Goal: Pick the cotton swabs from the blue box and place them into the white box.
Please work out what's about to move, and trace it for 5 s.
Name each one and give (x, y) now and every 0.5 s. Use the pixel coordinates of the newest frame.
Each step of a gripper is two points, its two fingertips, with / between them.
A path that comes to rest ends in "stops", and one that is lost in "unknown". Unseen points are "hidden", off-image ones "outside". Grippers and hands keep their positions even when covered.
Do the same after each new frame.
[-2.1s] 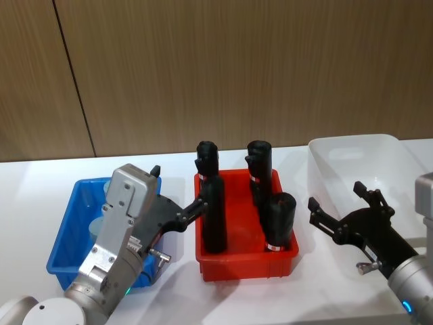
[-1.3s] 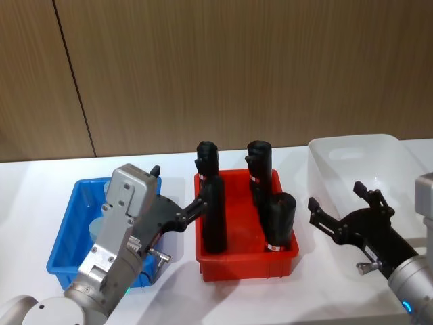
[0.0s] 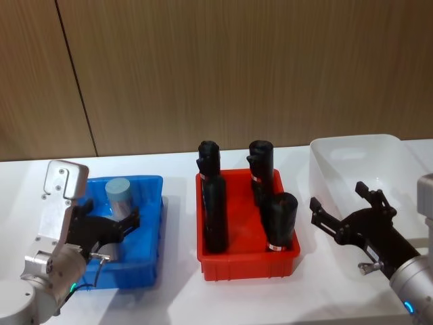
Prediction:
cotton swab jar with blue lid: (105, 238) (105, 238) (105, 238) (105, 238) (104, 238) (103, 235) (108, 222) (123, 206) (150, 205) (181, 213) (211, 221)
robot's left gripper: (89, 206)/(131, 214) (75, 223)/(117, 227) (75, 232)/(116, 235) (79, 232)/(118, 236) (81, 234)/(116, 238) (87, 231)/(112, 234) (88, 218)/(114, 222) (105, 197)/(130, 205) (130, 191)/(154, 203) (161, 195)/(182, 211) (197, 206)/(214, 227)

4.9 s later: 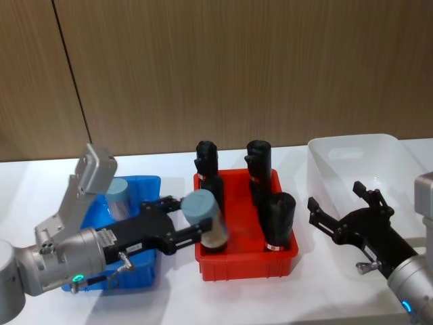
cotton swab jar with blue lid: (206, 219) (233, 229) (249, 234) (250, 236) (250, 236) (250, 236) (250, 236) (251, 236) (251, 236) (249, 237) (248, 238)
robot's left gripper: (190, 203)/(207, 223) (223, 213)/(236, 236) (235, 216)/(247, 240) (238, 217)/(249, 242) stops
robot's right gripper: (311, 204)/(354, 189) (311, 204)/(354, 189) (308, 207)/(351, 190) (303, 220)/(341, 195) (303, 239)/(334, 209) (291, 256)/(316, 222) (269, 267)/(291, 229) (249, 270)/(270, 230) (234, 269)/(254, 231) (229, 263)/(245, 232) (229, 259)/(243, 232)

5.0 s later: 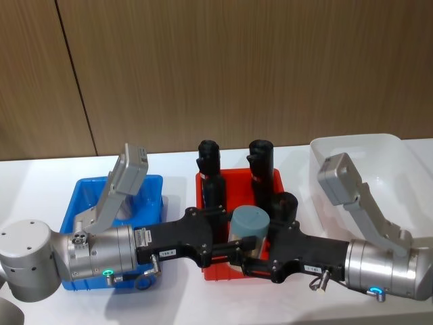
cotton swab jar with blue lid: (248, 238) (246, 241) (248, 248) (262, 246) (293, 234) (333, 215) (361, 184) (377, 208) (391, 222) (396, 223) (396, 223)
robot's left gripper: (239, 217)/(250, 242) (237, 215)/(252, 246) (235, 211)/(252, 249) (235, 211)/(252, 249) (235, 211)/(252, 249) (235, 211)/(252, 249) (235, 211)/(252, 249) (235, 211)/(252, 249) (235, 211)/(252, 249) (233, 210)/(252, 247) (225, 202)/(250, 237)
robot's right gripper: (229, 259)/(243, 232) (229, 259)/(244, 232) (234, 260)/(248, 233) (244, 257)/(259, 231) (274, 244)/(290, 221) (313, 222)/(332, 202) (346, 186)/(368, 170) (358, 170)/(385, 155) (359, 168)/(394, 152) (353, 172)/(388, 155) (334, 185)/(371, 168)

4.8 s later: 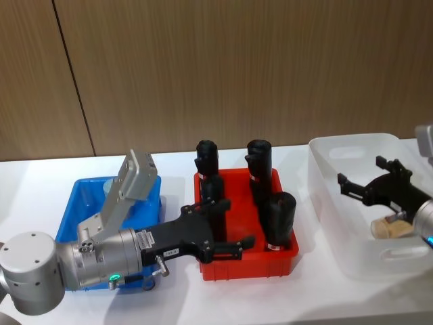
robot's left gripper: (229, 206)/(251, 241) (218, 198)/(246, 231) (205, 190)/(238, 220) (190, 183)/(227, 209) (171, 176)/(212, 199) (157, 172)/(201, 192) stops
robot's right gripper: (341, 179)/(377, 162) (324, 192)/(362, 175) (313, 201)/(355, 185) (311, 204)/(354, 189) (311, 204)/(354, 188) (311, 204)/(354, 189) (310, 205)/(354, 189) (299, 219)/(339, 200) (284, 233)/(319, 212) (276, 232)/(307, 211) (267, 225)/(298, 205)

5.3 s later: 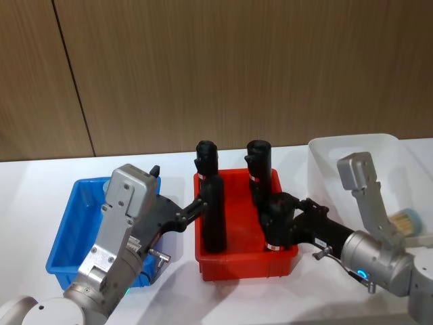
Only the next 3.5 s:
black roll with red label: (279, 224) (277, 223) (294, 199) (315, 168) (336, 138) (352, 147) (367, 166) (378, 181)
robot's right gripper: (263, 219)/(290, 203) (261, 213)/(279, 203) (258, 196)/(276, 187) (281, 146)/(300, 137) (324, 113)/(345, 105) (348, 121)/(369, 114) (356, 137)/(383, 130) (355, 143)/(392, 134)

